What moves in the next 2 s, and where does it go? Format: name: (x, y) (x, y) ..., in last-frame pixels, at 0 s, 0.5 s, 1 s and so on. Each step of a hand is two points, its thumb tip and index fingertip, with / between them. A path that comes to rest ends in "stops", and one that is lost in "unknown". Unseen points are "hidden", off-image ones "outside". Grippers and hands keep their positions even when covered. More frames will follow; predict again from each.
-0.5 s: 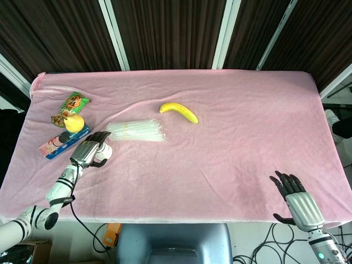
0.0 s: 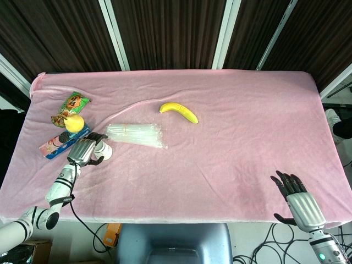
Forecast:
white paper cup: (102, 150) (95, 154) (80, 162) (75, 169) (71, 170)
left robot hand: (103, 157)/(107, 137) (95, 158)/(97, 145) (80, 167)/(82, 153) (75, 174)/(77, 160) (70, 177)/(72, 151)

